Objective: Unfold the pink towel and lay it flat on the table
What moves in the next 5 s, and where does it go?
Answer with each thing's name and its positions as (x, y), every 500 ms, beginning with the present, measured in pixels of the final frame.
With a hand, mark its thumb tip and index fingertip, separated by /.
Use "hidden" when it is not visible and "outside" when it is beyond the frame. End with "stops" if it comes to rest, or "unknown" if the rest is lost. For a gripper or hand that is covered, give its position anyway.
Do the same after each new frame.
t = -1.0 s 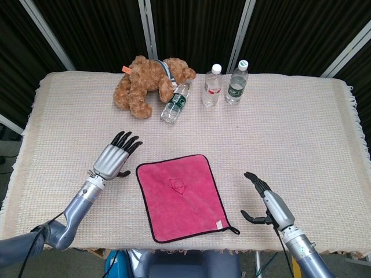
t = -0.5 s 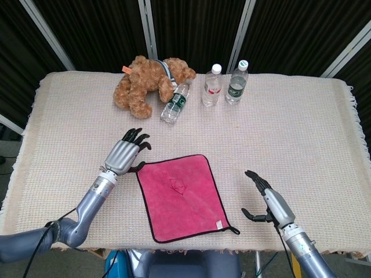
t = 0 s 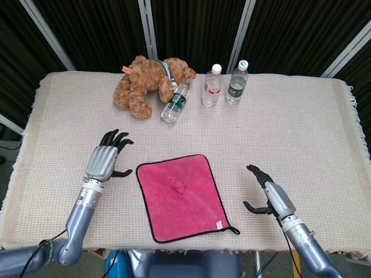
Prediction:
left robot hand: (132, 170)/(133, 143) (96, 175)/(92, 146) (90, 173)/(86, 142) (93, 175)/(89, 144) (96, 177)/(92, 146) (97, 177)/(93, 146) (98, 178)/(94, 147) (99, 179)/(96, 147) stops
right robot hand: (243, 202)/(246, 167) (229, 184)/(225, 155) (203, 180)/(200, 151) (202, 175)/(199, 151) (203, 170)/(201, 152) (202, 169)/(200, 154) (201, 169)/(199, 155) (201, 169)/(199, 158) (200, 167)/(200, 159) (201, 163)/(201, 155) (202, 161)/(202, 153)

